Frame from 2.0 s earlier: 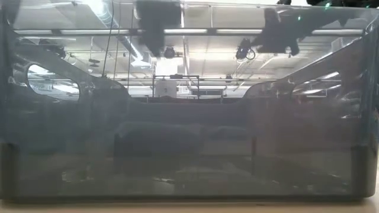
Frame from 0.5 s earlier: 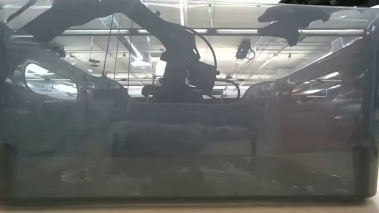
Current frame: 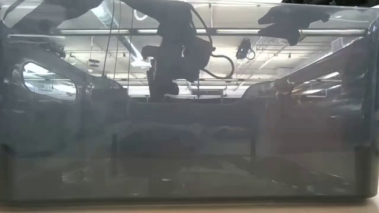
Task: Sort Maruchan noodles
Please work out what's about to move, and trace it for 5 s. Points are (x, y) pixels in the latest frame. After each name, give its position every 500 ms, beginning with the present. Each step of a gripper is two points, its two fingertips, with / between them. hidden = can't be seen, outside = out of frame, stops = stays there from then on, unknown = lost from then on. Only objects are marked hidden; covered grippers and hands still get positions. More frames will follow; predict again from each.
pale noodle packet: hidden hidden hidden hidden (166, 83) (127, 46) (47, 70) (28, 89) hidden hidden hidden
robot's left gripper: (153, 108)/(152, 108) (146, 129)/(141, 124) (133, 142)/(127, 134) (132, 129)/(132, 128) (154, 80)/(155, 79) (116, 42)/(117, 42) (40, 71)/(41, 71) (13, 86)/(14, 87) outside (25, 62)/(37, 61) (107, 85)/(117, 85)
robot's right gripper: (258, 23)/(258, 34) (259, 27)/(260, 39) (259, 27)/(260, 39) (259, 27)/(260, 39) (259, 27)/(259, 38) (256, 22)/(257, 32) (239, 20)/(240, 31) (225, 29)/(226, 41) (223, 39)/(222, 50) (223, 41)/(222, 51) (228, 26)/(228, 36)

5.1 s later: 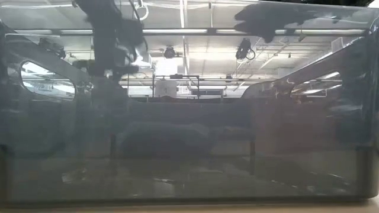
orange noodle packet: hidden hidden hidden hidden (103, 84) (81, 67) (84, 75) (91, 91) (92, 95) stops
robot's left gripper: (104, 95)/(115, 96) (98, 119)/(108, 127) (91, 128)/(97, 135) (105, 121)/(106, 121) (102, 75)/(103, 75) (76, 48)/(77, 47) (81, 66)/(83, 65) (86, 84)/(91, 81) (88, 81)/(101, 74) (94, 49)/(103, 39) (98, 48)/(106, 39)
robot's right gripper: (234, 19)/(233, 29) (248, 15)/(247, 26) (248, 14)/(248, 27) (248, 14)/(247, 27) (248, 16)/(248, 29) (246, 19)/(248, 33) (246, 13)/(248, 31) (244, 15)/(246, 34) (207, 78)/(211, 78) (198, 121)/(195, 112) (192, 140)/(188, 130)

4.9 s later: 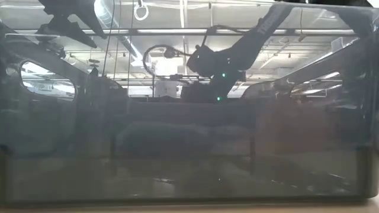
light-coloured noodle packet: hidden hidden (184, 97) (183, 70) (175, 49) (173, 44) (172, 40) (152, 43) (103, 58) (54, 73) (40, 92)
robot's left gripper: (98, 48)/(106, 39) (102, 45)/(109, 36) (114, 14)/(118, 5) (143, 28)/(154, 22) (165, 33)/(178, 27) (166, 34)/(179, 25) (166, 38)/(171, 33) (151, 30)/(153, 27) (60, 15)/(60, 15) (46, 57)/(46, 57) (80, 86)/(84, 85)
robot's right gripper: (191, 136)/(188, 126) (186, 132)/(186, 130) (186, 81)/(187, 81) (187, 48)/(187, 48) (175, 21)/(176, 21) (172, 17)/(173, 17) (166, 16)/(166, 16) (170, 2)/(175, 13) outside/(195, 4) outside/(195, 9) (191, 13)/(198, 23)

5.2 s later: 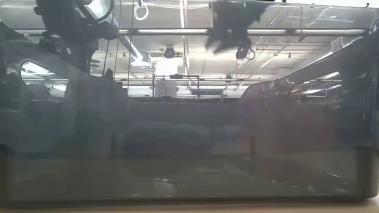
red Maruchan noodle packet: hidden hidden hidden hidden (184, 73) (179, 61) (183, 61) (183, 60) (183, 60) (182, 61) (179, 63)
robot's left gripper: (82, 89)/(88, 87) (93, 85)/(105, 79) (79, 69)/(91, 61) (64, 71)/(68, 64) (123, 44)/(128, 34) (156, 23)/(154, 19) (162, 36)/(158, 33) (161, 38)/(158, 37) (166, 45)/(162, 44) (170, 48)/(167, 51) (175, 52)/(173, 53)
robot's right gripper: (204, 46)/(212, 52) (213, 118)/(221, 116) (212, 133)/(217, 128) (212, 129)/(212, 129) (184, 71)/(184, 72) (171, 40)/(171, 40) (173, 43)/(173, 43) (173, 43)/(173, 43) (172, 41)/(172, 42) (172, 40)/(172, 40) (171, 38)/(172, 38)

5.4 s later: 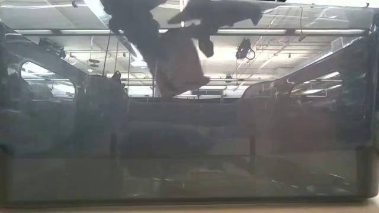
orange noodle packet: (108, 98) (108, 98) (108, 98) (108, 98) (113, 98) (113, 98) (113, 98) (113, 98) (114, 98) (116, 98) (118, 98)
red Maruchan noodle packet: (178, 64) (137, 64) (96, 64) (91, 72) (74, 84) (74, 84) (72, 85) (70, 87) (68, 89) (65, 90) (61, 91)
robot's left gripper: (170, 58)/(168, 58) (104, 47)/(108, 44) (68, 35)/(79, 32) (82, 62)/(95, 58) (75, 84)/(91, 81) (65, 99)/(95, 94) (33, 63)/(64, 64) (27, 89)/(56, 88) (41, 98)/(54, 97) (48, 71)/(50, 71) (66, 83)/(73, 82)
robot's right gripper: (168, 24)/(170, 33) outside/(196, 11) (190, 14)/(193, 25) (191, 17)/(194, 29) (193, 18)/(195, 30) (193, 18)/(195, 30) (194, 21)/(196, 32) (197, 24)/(199, 35) stops

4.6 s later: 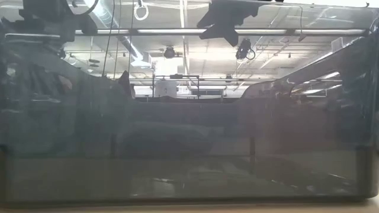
red Maruchan noodle packet: (64, 90) (60, 92) (58, 92) (57, 92) (55, 96) (54, 97) (54, 97) (54, 97) hidden hidden hidden
blue Maruchan noodle packet: (165, 141) (165, 141) (165, 141) (165, 141) (154, 137) (154, 111) (170, 77) (189, 41) (172, 42) (132, 69) (91, 95)
robot's left gripper: (49, 72)/(51, 72) (61, 83)/(71, 82) (103, 36)/(112, 27) (71, 81)/(77, 78) (41, 75)/(43, 75) (91, 7)/outside outside outside outside outside outside
robot's right gripper: (197, 26)/(199, 37) (194, 27)/(196, 37) (195, 84)/(194, 89) (199, 123)/(210, 132) (170, 135)/(182, 143) (163, 103)/(163, 103) outside outside outside outside outside

